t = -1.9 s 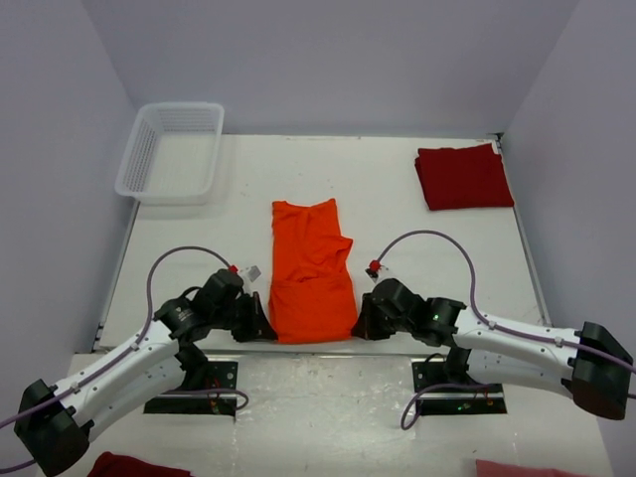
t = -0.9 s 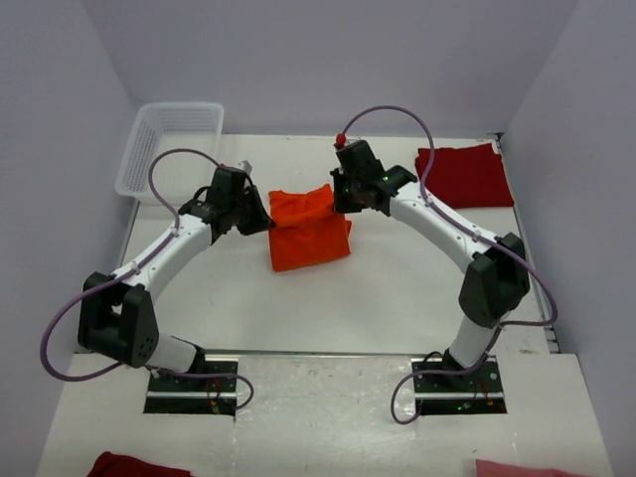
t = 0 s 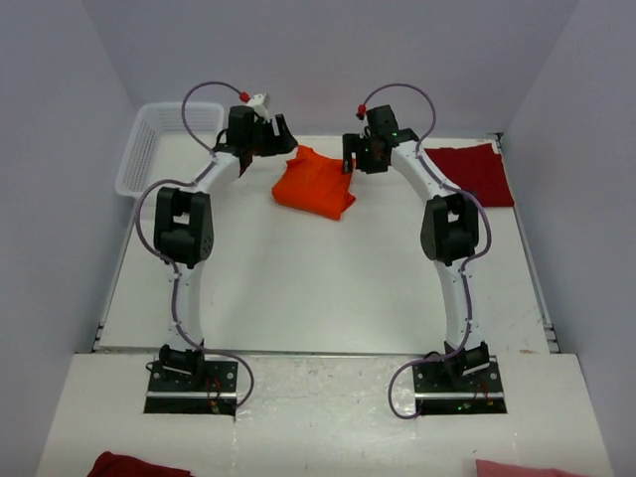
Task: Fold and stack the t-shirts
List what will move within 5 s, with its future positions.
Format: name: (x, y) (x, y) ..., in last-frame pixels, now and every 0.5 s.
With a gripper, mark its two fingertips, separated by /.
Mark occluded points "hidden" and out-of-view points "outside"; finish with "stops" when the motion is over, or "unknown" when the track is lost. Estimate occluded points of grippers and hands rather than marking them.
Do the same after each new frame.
orange t-shirt: (314, 185) (314, 185) (317, 205) (321, 239) (315, 275) (309, 292) stops
robot's left gripper: (278, 146)/(297, 144) (308, 162)/(308, 162) (314, 185)/(314, 185) (321, 232)/(321, 232) (306, 294)/(306, 294) (310, 284)/(310, 284) (276, 253)/(276, 253) (273, 252)/(273, 252) (269, 259)/(269, 259) (269, 262)/(269, 262) (268, 265)/(271, 265)
robot's right gripper: (343, 173)/(365, 171) (338, 172)/(338, 172) (329, 196)/(329, 196) (351, 210)/(351, 210) (371, 256)/(371, 256) (357, 277)/(367, 276) (345, 269)/(353, 269) (342, 268)/(348, 268) (344, 269)/(350, 269) (344, 273)/(349, 273) (345, 272)/(345, 272)

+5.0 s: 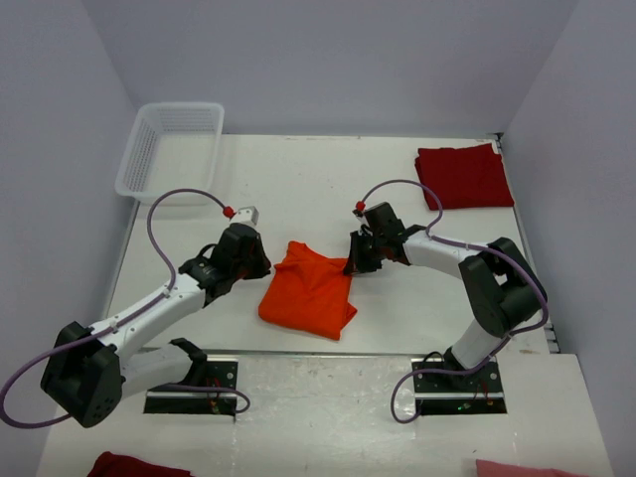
orange t-shirt: (309, 292) (309, 292) (309, 292) (309, 292) (312, 287) (316, 280) (320, 267) (322, 257) (325, 255) (329, 256) (332, 257)
robot's left gripper: (268, 263)/(269, 263) (270, 267)/(282, 266) (276, 264)/(286, 263) (280, 262)/(280, 262) (277, 245)/(277, 245) (289, 230)/(289, 230) (315, 225)/(315, 225) (328, 205)/(328, 205) (330, 209)/(330, 209) (323, 204)/(323, 204) (297, 188)/(301, 188)
robot's right gripper: (345, 272)/(345, 272) (345, 267)/(345, 267) (345, 267)/(345, 267) (344, 266)/(344, 266) (347, 265)/(347, 265) (356, 257)/(356, 257) (361, 263)/(361, 263) (362, 263)/(362, 263) (363, 263)/(363, 263) (364, 268)/(364, 268) (359, 268)/(370, 270)

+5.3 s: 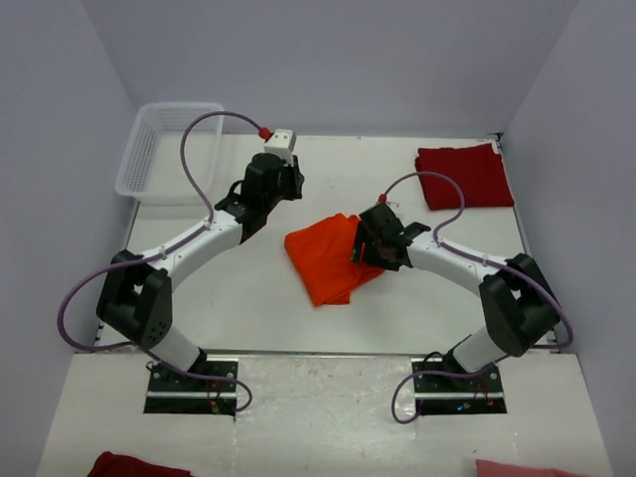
orange t-shirt: (334, 257) (334, 257) (332, 262) (330, 278) (331, 294) stops
robot's left gripper: (298, 178)/(302, 178) (319, 233)/(321, 234) (314, 247)/(315, 247) (305, 283)/(306, 283) (325, 299)/(326, 299) (304, 257)/(308, 257) (294, 253)/(299, 253) (282, 256)/(287, 256) (277, 256)/(289, 256) (280, 268)/(291, 267) (291, 269)/(294, 268)
robot's right gripper: (355, 259)/(379, 264) (371, 246)/(371, 246) (362, 254)/(362, 254) (357, 255)/(357, 255) (354, 267)/(371, 267) (358, 261)/(367, 262) (357, 263)/(363, 264) (356, 270)/(360, 270) (359, 268)/(359, 268) (359, 262)/(359, 262) (360, 262)/(360, 262)

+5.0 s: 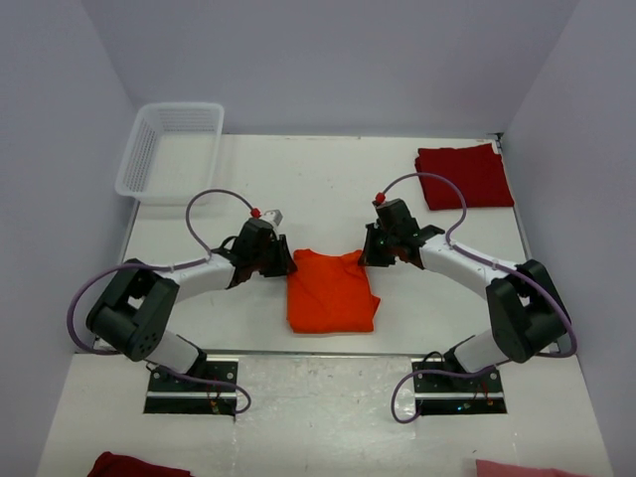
orange t-shirt: (331, 292) (333, 287) (335, 281) (340, 275) (341, 270) (343, 269) (343, 269) (345, 268) (344, 262) stops
robot's left gripper: (290, 268)/(295, 268) (292, 258)/(292, 258) (293, 252)/(293, 252) (297, 244)/(300, 244) (287, 219)/(299, 220) (332, 268)/(332, 268) (340, 284)/(340, 284) (332, 299)/(332, 299) (323, 310)/(323, 310) (326, 302)/(326, 302) (341, 264)/(341, 264)
robot's right gripper: (360, 262)/(360, 262) (367, 256)/(367, 256) (373, 251)/(373, 251) (373, 245)/(373, 245) (375, 229)/(392, 230) (365, 234)/(365, 234) (360, 245)/(360, 245) (358, 239)/(358, 239) (364, 228)/(364, 228) (385, 205)/(386, 205) (386, 248)/(414, 256)

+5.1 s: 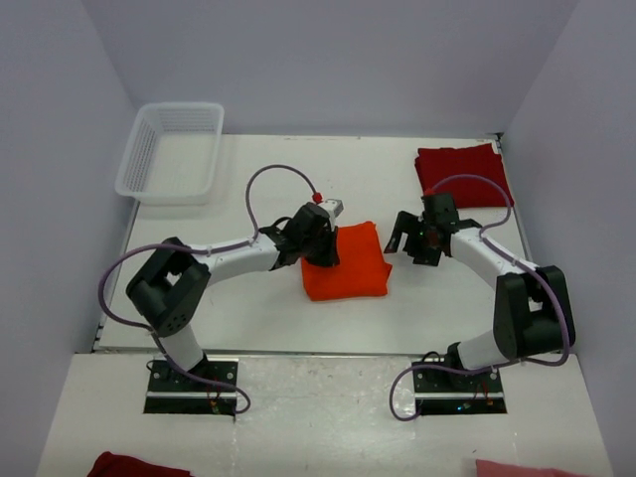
orange t-shirt: (344, 261) (343, 258) (342, 255) (341, 253) (340, 253) (339, 253) (338, 252) (346, 250) (362, 222) (383, 200) (414, 180)
robot's left gripper: (338, 261)/(338, 261) (319, 258)/(319, 258) (317, 251)/(317, 251) (317, 248)/(317, 248) (318, 249)/(318, 249) (318, 250)/(318, 250) (318, 250)/(318, 250) (318, 258)/(320, 259) (311, 250)/(316, 251) (300, 275)/(304, 276) (302, 279)/(307, 280)
robot's right gripper: (386, 251)/(412, 260) (377, 248)/(397, 259) (376, 256)/(396, 268) (375, 256)/(394, 268) (373, 255)/(391, 268) (348, 251)/(365, 262) (356, 259)/(357, 260) (363, 245)/(364, 245) (380, 210)/(380, 210) (404, 183)/(404, 183) (433, 157)/(433, 156)

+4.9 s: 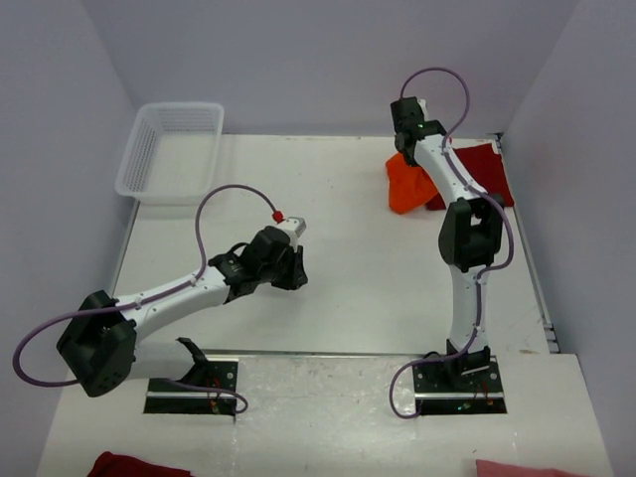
orange t-shirt: (411, 182) (423, 174) (428, 173) (431, 173) (434, 173) (435, 173) (435, 174) (435, 174) (438, 173) (442, 173) (443, 173)
robot's right gripper: (429, 162)/(429, 162) (443, 150)/(443, 150) (450, 155)/(450, 155) (455, 150)/(455, 150) (456, 152)/(456, 152) (453, 151)/(453, 151) (453, 154)/(453, 154) (455, 154)/(455, 154) (460, 154)/(460, 154) (468, 154)/(468, 154) (471, 156)/(472, 155)

